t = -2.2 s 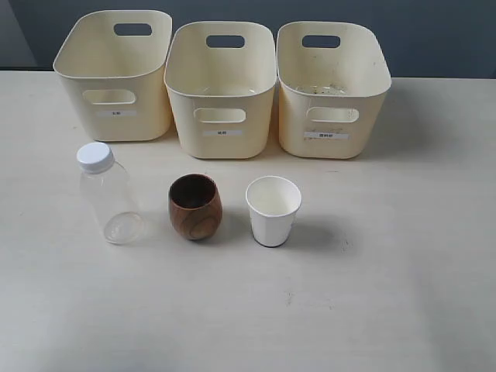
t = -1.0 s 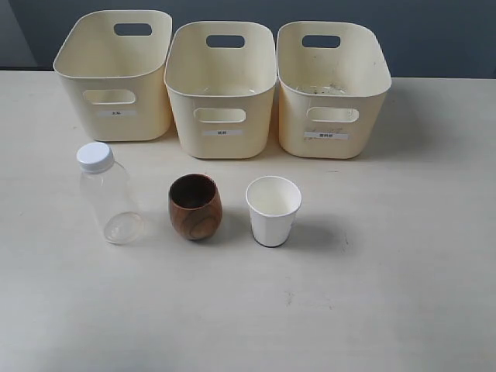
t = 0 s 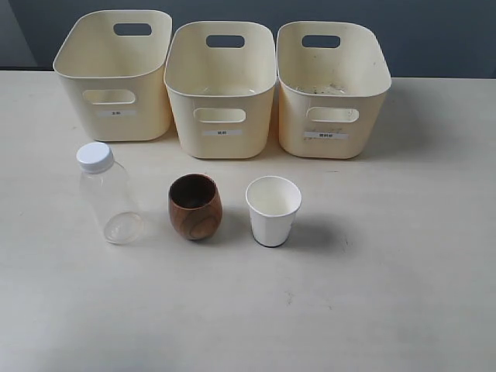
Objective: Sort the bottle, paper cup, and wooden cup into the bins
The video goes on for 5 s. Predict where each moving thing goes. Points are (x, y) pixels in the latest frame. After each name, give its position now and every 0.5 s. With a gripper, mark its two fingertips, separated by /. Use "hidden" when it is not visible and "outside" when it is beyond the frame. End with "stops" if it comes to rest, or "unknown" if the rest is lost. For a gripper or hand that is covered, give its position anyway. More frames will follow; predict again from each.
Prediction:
black robot gripper: outside outside outside (267, 131)/(254, 96) (285, 178)/(279, 146) (289, 191)/(283, 183) (306, 175)/(302, 167) (293, 186)/(290, 179) (264, 208)/(263, 201) (258, 204)/(260, 197) (258, 204)/(260, 197)

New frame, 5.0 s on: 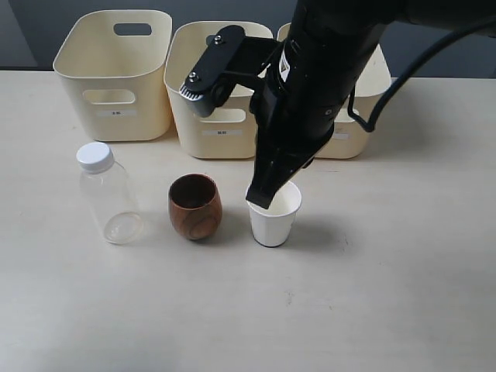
clear plastic bottle with white cap: (110, 195) (110, 195) (110, 195) (110, 195) (110, 195) (110, 195) (110, 195) (110, 196) (110, 196) (125, 166) (161, 91)
black robot gripper: (258, 204)/(260, 197) (254, 203)/(273, 179) (178, 174)/(195, 157) (93, 149)/(115, 143) (77, 156)/(100, 150) (75, 167)/(100, 160) (77, 172)/(101, 164) (81, 177)/(102, 167) (85, 179)/(103, 164) (102, 157)/(115, 137) (141, 97)/(142, 69)

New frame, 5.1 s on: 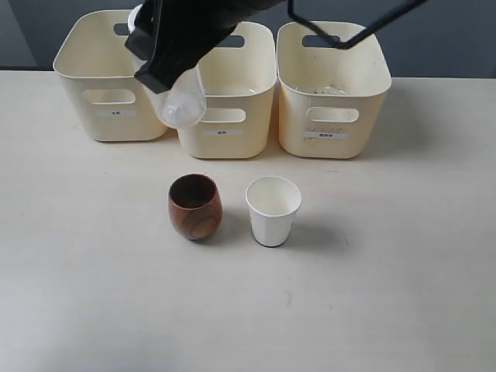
clear plastic bottle with white cap: (168, 76) (234, 65) (299, 53) (336, 60) (329, 88) (327, 99) (327, 99) (327, 99) (327, 99) hidden hidden
black robot gripper: (149, 85)/(147, 55) (213, 62)/(219, 44) (277, 39)/(292, 32) (310, 37)/(330, 38) (301, 62)/(322, 64) (301, 73)/(322, 77) (301, 73)/(324, 81) (304, 53)/(329, 66) (334, 22)/(364, 31) (302, 99)/(341, 97) (258, 176)/(299, 167)

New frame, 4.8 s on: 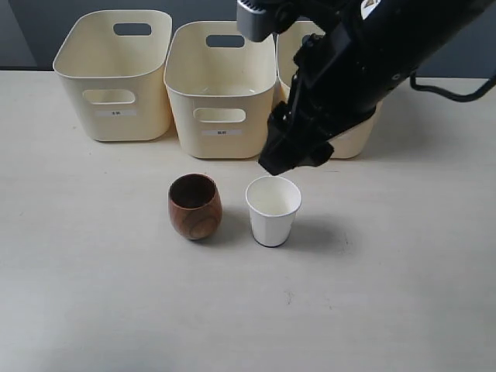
white paper cup: (273, 211) (273, 211) (273, 211) (274, 210) (274, 208) (271, 197) (264, 165) (232, 47) hidden hidden (222, 49)
black robot gripper: (268, 168)/(312, 160) (246, 188)/(282, 177) (241, 208)/(267, 198) (245, 218)/(268, 205) (250, 228)/(268, 212) (248, 219)/(266, 202) (245, 192)/(262, 175) (224, 80)/(239, 62) (201, 25)/(218, 10) (182, 42)/(205, 26) (177, 74)/(202, 56)

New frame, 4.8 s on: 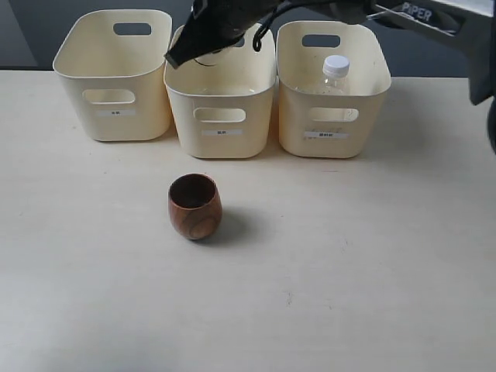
white paper cup: (219, 37) (228, 67) (231, 84) (223, 102) (218, 111) stops
black robot gripper: (171, 63)/(198, 45) (186, 91)/(209, 72) (191, 102)/(216, 84) (190, 102)/(221, 86) (183, 69)/(214, 66) (138, 86)/(167, 88) (87, 174)/(118, 164) (109, 205)/(137, 197) (125, 202)/(153, 199) (145, 219)/(173, 216) (148, 219)/(176, 215)

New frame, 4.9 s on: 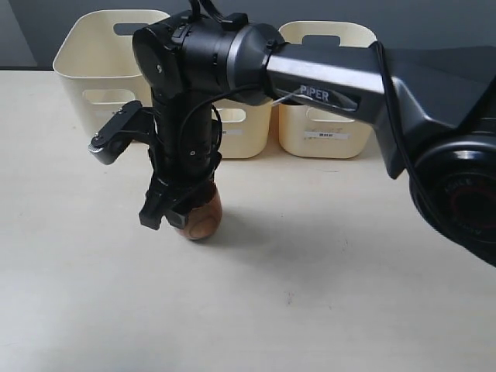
brown wooden cup: (195, 207) (187, 171) (177, 136) (160, 105) (143, 73) (133, 54) (133, 57) (133, 100) (138, 103) (143, 105) (143, 105)
black robot gripper: (149, 223)/(177, 221) (143, 202)/(171, 190) (136, 178)/(164, 159) (122, 145)/(148, 127) (108, 113)/(133, 94) (98, 93)/(124, 75) (99, 95)/(127, 77) (99, 95)/(134, 81) (87, 77)/(125, 66) (69, 58)/(111, 47) outside

